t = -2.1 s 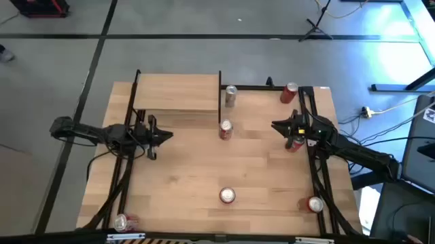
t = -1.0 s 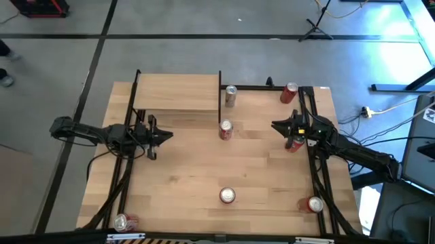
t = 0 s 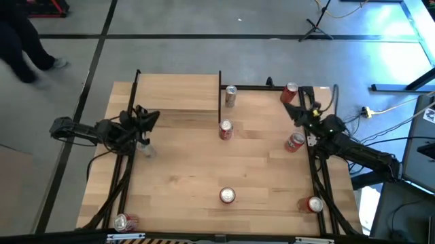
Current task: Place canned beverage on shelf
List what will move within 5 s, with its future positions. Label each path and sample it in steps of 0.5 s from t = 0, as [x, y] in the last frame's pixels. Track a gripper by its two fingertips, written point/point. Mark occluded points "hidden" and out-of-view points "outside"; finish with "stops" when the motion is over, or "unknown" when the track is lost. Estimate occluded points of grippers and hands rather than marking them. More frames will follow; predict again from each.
red soda can: [289, 93] [289, 93] [289, 93] [289, 93] [289, 93] [289, 93] [289, 93] [288, 92] [283, 86] [265, 101] [255, 118]
robot's right gripper: [283, 102]/[283, 102] [280, 89]/[282, 88] [291, 79]/[296, 78] [288, 78]/[303, 75] [285, 84]/[299, 81] [286, 88]/[299, 85] [284, 92]/[297, 88] [286, 92]/[296, 89] [282, 86]/[292, 83] [264, 97]/[273, 91] [252, 119]/[260, 111]

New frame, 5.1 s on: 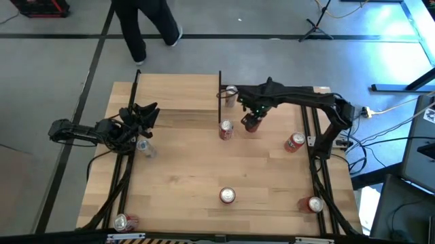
red soda can: [254, 122] [254, 123] [254, 123] [254, 123] [254, 123] [254, 123] [254, 113] [246, 94] [230, 86] [213, 85] [209, 84]
robot's left gripper: [157, 104]/[159, 109] [157, 104]/[159, 109] [157, 104]/[159, 109] [157, 103]/[159, 109] [157, 103]/[159, 109] [157, 103]/[159, 109] [156, 100]/[159, 106] [156, 95]/[159, 102] [156, 97]/[160, 104] [157, 97]/[161, 103] [164, 98]/[170, 106]
robot's right gripper: [251, 121]/[259, 113] [248, 122]/[256, 114] [251, 123]/[259, 115] [247, 121]/[258, 110] [250, 122]/[261, 112] [251, 124]/[262, 115] [252, 116]/[260, 108] [248, 94]/[255, 84] [227, 88]/[235, 79] [213, 87]/[221, 79] [212, 84]/[220, 76]

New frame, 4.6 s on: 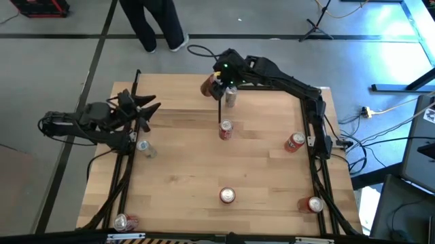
robot's left gripper: [157, 97]/[161, 103] [166, 95]/[172, 104] [186, 84]/[192, 94] [193, 86]/[198, 93] [196, 86]/[201, 93] [188, 80]/[193, 87] [177, 75]/[182, 82] [177, 75]/[182, 82] [180, 79]/[184, 86] [188, 95]/[191, 104] [198, 113]/[199, 121]
robot's right gripper: [212, 85]/[220, 78] [211, 86]/[219, 78] [210, 89]/[216, 81] [208, 90]/[214, 81] [204, 87]/[209, 78] [204, 83]/[210, 74] [205, 84]/[212, 75] [204, 85]/[214, 74] [226, 98]/[233, 87] [254, 115]/[261, 102] [282, 152]/[285, 139]

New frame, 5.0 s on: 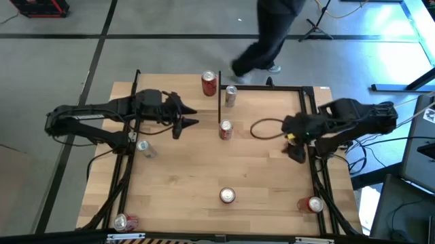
robot's right gripper: [282, 152]/[285, 139] [306, 187]/[305, 172] [322, 213]/[319, 197] [317, 211]/[316, 196] [317, 212]/[316, 197] [313, 210]/[314, 195] [311, 209]/[312, 194] [312, 210]/[313, 195] [310, 214]/[311, 195] [307, 211]/[308, 196] [283, 190]/[290, 180]

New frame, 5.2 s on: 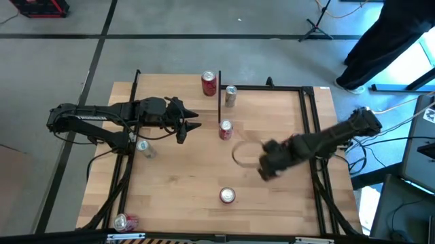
robot's left gripper: [199, 116]/[201, 124] [199, 116]/[201, 124] [199, 115]/[201, 123] [204, 121]/[206, 129] [228, 146]/[230, 154] [246, 157]/[249, 165] [245, 150]/[250, 157] [241, 147]/[247, 154] [242, 157]/[246, 164] [241, 151]/[246, 157] [236, 154]/[241, 161]
robot's right gripper: [266, 171]/[276, 165] [253, 156]/[265, 154] [247, 155]/[262, 152] [257, 147]/[271, 139] [267, 147]/[276, 135] [262, 145]/[269, 131] [261, 151]/[267, 137] [261, 159]/[264, 145] [269, 151]/[272, 136] [259, 150]/[263, 135] [264, 156]/[267, 141]

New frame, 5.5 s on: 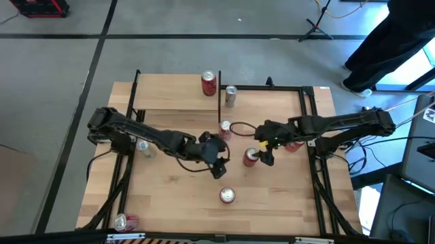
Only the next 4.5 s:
red soda can: [251, 157] [251, 157] [250, 157] [249, 156] [239, 131] [214, 97] [210, 95] stops
robot's left gripper: [225, 152]/[229, 160] [223, 157]/[227, 165] [223, 155]/[227, 164] [207, 142]/[210, 151] [183, 126]/[185, 137] [177, 120]/[179, 131] [177, 120]/[179, 130] [177, 119]/[179, 130] [177, 117]/[179, 127] [172, 123]/[174, 134]
robot's right gripper: [252, 155]/[255, 140] [250, 161]/[251, 145] [250, 162]/[252, 147] [249, 159]/[250, 148] [239, 133]/[243, 122] [213, 97]/[219, 88] [207, 95]/[214, 86] [206, 95]/[213, 86] [206, 97]/[216, 83] [225, 113]/[233, 96]

